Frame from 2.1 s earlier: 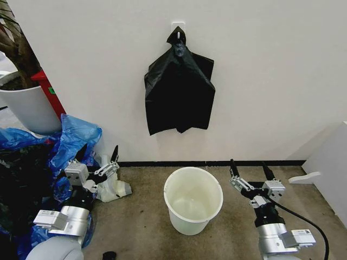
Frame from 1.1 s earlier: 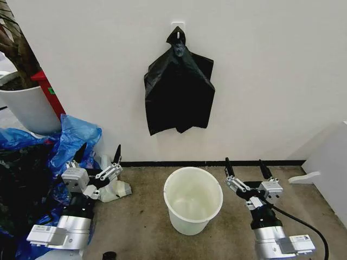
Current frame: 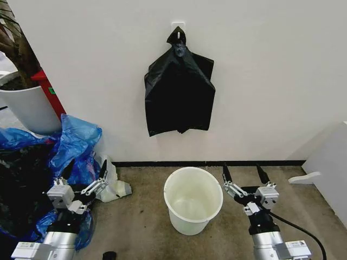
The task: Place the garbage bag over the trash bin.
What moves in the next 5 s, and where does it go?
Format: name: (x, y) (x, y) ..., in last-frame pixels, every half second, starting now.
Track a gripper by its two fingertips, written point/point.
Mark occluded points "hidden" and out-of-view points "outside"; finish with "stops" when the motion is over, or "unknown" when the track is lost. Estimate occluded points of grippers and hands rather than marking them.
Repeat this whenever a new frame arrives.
robot's left gripper: (73, 161)/(103, 162) (76, 165)/(106, 165) (75, 164)/(106, 164) (76, 163)/(106, 163) (75, 159)/(106, 159) (76, 159)/(106, 159) (76, 158)/(106, 158) (81, 153)/(111, 154) (81, 146)/(111, 148) stops
robot's right gripper: (254, 164)/(226, 164) (255, 167)/(228, 166) (255, 166)/(228, 166) (253, 166)/(227, 165) (252, 161)/(227, 159) (250, 162)/(225, 159) (252, 162)/(226, 159) (244, 148)/(225, 141) (224, 126)/(218, 113) (189, 92)/(189, 71) (175, 60)/(173, 32)

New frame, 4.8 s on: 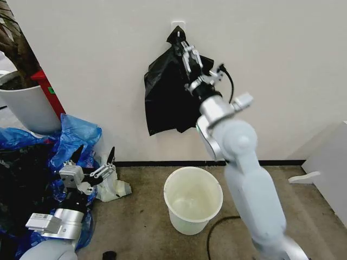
robot's left gripper: (82, 147)/(112, 149) (80, 147)/(109, 148) (78, 146)/(108, 147) (79, 146)/(109, 147) (78, 145)/(108, 146) stops
robot's right gripper: (181, 66)/(180, 41) (177, 55)/(175, 28) (181, 56)/(178, 29) (181, 48)/(178, 21) (178, 43)/(177, 23) (177, 38)/(177, 35) (177, 40)/(177, 40) (174, 59)/(174, 59) (173, 81)/(173, 81) (171, 108)/(171, 108) (170, 124)/(170, 124)

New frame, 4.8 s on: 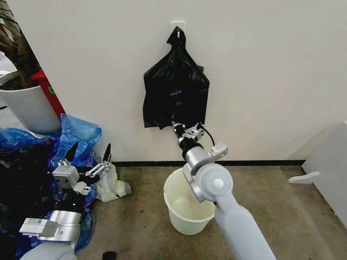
robot's left gripper: (77, 144)/(107, 146) (77, 145)/(107, 146) (78, 144)/(108, 146) (79, 143)/(109, 145) (78, 142)/(109, 144) (80, 141)/(110, 144) (80, 141)/(111, 144) (82, 141)/(112, 144) (98, 121)/(126, 128) (109, 100)/(136, 108) (140, 87)/(164, 95)
robot's right gripper: (170, 119)/(170, 119) (171, 130)/(171, 130) (174, 142)/(174, 142) (178, 135)/(178, 135) (179, 123)/(179, 123) (183, 141)/(182, 140) (183, 154)/(183, 153) (188, 129)/(188, 129) (181, 132)/(181, 131) (171, 136)/(171, 136) (176, 138)/(175, 138)

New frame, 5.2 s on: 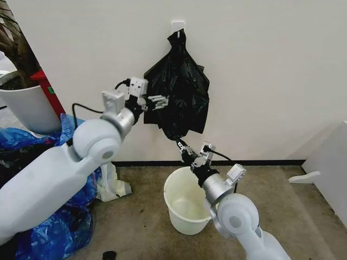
black garbage bag: (177, 95) (177, 95) (177, 95) (178, 95) (178, 95) (178, 95) (178, 95) (178, 96) (173, 102) (168, 109) (159, 119)
robot's left gripper: (144, 82)/(168, 89) (150, 80)/(173, 89) (131, 75)/(155, 83) (113, 82)/(138, 89) (127, 85)/(152, 93) (161, 81)/(186, 91) (164, 85)/(187, 93) (144, 80)/(167, 88) (123, 79)/(148, 85) (110, 82)/(135, 87) (123, 82)/(142, 87)
robot's right gripper: (176, 138)/(176, 138) (177, 138)/(177, 138) (179, 138)/(179, 138) (183, 137)/(183, 137) (182, 139)/(182, 139) (185, 140)/(185, 140) (185, 141)/(185, 141) (185, 142)/(185, 142) stops

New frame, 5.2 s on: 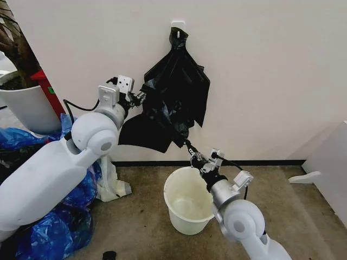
black garbage bag: (155, 124) (150, 127) (142, 121) (151, 121) (164, 128) (166, 131) (166, 132) (166, 134) (166, 136) (169, 140) (172, 143)
robot's left gripper: (129, 84)/(143, 87) (131, 89)/(131, 89) (137, 87)/(137, 87) (149, 89)/(150, 89) (150, 91)/(150, 91) (161, 93)/(161, 93) (163, 95)/(163, 95) (163, 91)/(163, 91) (154, 87)/(155, 87) (149, 90)/(150, 90) (152, 91)/(152, 91)
robot's right gripper: (188, 144)/(188, 144) (184, 150)/(183, 150) (192, 146)/(180, 146) (185, 146)/(172, 133) (197, 145)/(183, 131) (195, 144)/(181, 130) (192, 145)/(178, 129) (196, 151)/(183, 139) (199, 157)/(190, 149) (212, 158)/(199, 148) (206, 158)/(189, 147)

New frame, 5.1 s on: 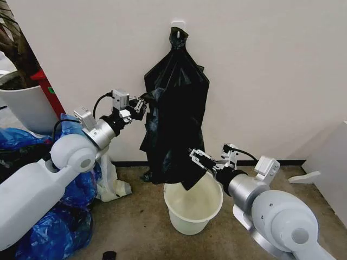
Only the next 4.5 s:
black garbage bag: (172, 144) (155, 135) (158, 132) (168, 134) (172, 135) (172, 133) (170, 130) (162, 123) (163, 122) (173, 126)
robot's left gripper: (153, 92)/(153, 92) (156, 95)/(156, 95) (161, 91)/(161, 91) (170, 96)/(170, 96) (175, 91)/(175, 91) (165, 89)/(165, 90) (156, 85)/(156, 85) (158, 85)/(159, 86) (163, 84)/(163, 84) (176, 86)/(176, 86)
robot's right gripper: (206, 157)/(188, 146) (200, 152)/(184, 141) (186, 158)/(177, 137) (189, 160)/(183, 138) (198, 164)/(190, 143) (212, 162)/(197, 146) (216, 169)/(199, 154) (221, 157)/(204, 144) (202, 150)/(184, 141) (199, 162)/(185, 146)

